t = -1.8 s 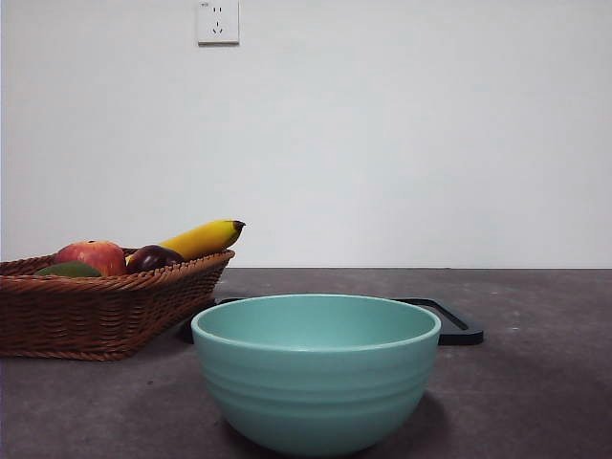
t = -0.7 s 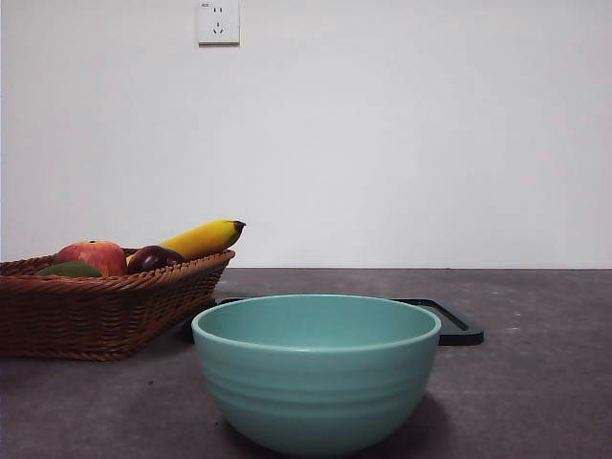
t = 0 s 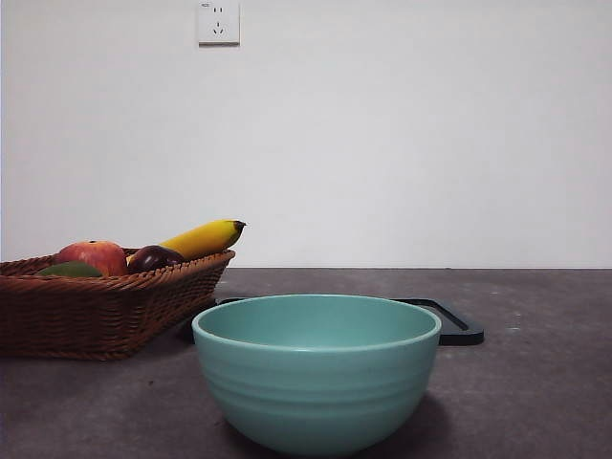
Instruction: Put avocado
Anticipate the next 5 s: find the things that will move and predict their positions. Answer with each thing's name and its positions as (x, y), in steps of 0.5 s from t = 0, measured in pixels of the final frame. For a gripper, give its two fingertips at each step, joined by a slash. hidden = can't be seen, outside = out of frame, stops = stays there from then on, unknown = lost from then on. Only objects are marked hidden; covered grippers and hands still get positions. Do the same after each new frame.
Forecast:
green avocado: (67, 291) (67, 291) (67, 291) (67, 291) (67, 291) (62, 291) (54, 279) (108, 177) (214, 184) (291, 259) (316, 336)
left gripper: outside outside (0, 164)/(74, 139) (21, 227)/(95, 218) (39, 292)/(110, 287) (37, 306)/(104, 303) (32, 291)/(100, 289) (86, 184)/(158, 178) (194, 191)/(272, 178) (276, 273)/(357, 259) (308, 356)/(389, 347)

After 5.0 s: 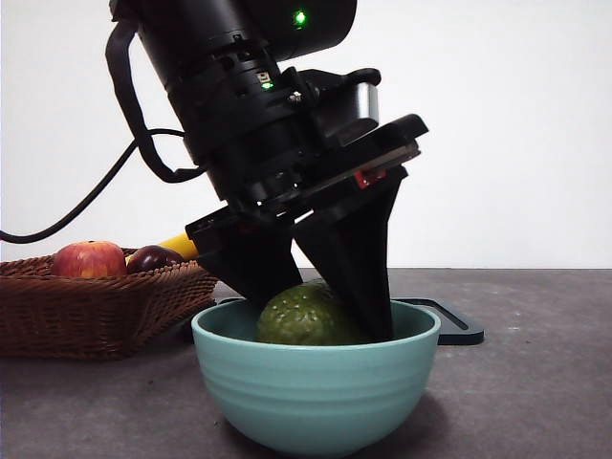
green avocado: (316, 336) (328, 352) (333, 359) (333, 359) (333, 359) (333, 359) (330, 344) (315, 278) (328, 259) (327, 280) (326, 283)
teal bowl: (317, 371) (317, 371) (317, 371) (317, 371) (317, 371) (317, 371) (314, 357) (305, 289) (322, 264) (323, 286) (322, 290)
left gripper: (308, 359)/(389, 349) (311, 308)/(391, 297) (234, 158)/(301, 126) (99, 49)/(144, 13) (28, 22)/(67, 0) (22, 20)/(62, 0) stops
right gripper: outside outside outside (532, 32)/(584, 115) (458, 108)/(515, 174) (379, 274)/(433, 287) (367, 301)/(398, 304) (358, 257)/(367, 259) (364, 246)/(371, 247) (358, 267)/(376, 270) (369, 169)/(396, 177)

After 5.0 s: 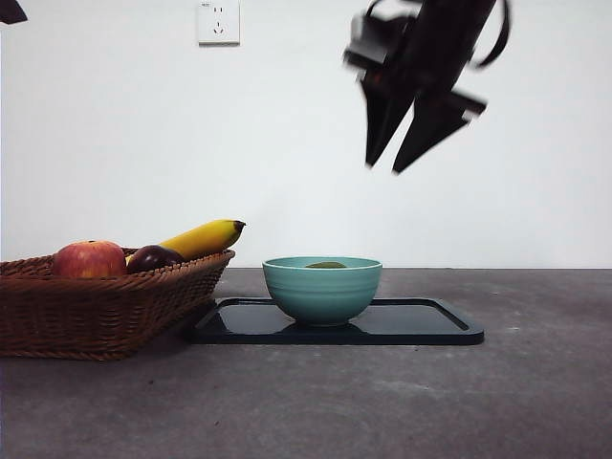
right gripper: (370, 164)/(397, 172) outside outside (477, 0)/(508, 8) (476, 0)/(507, 1) outside outside outside outside outside outside

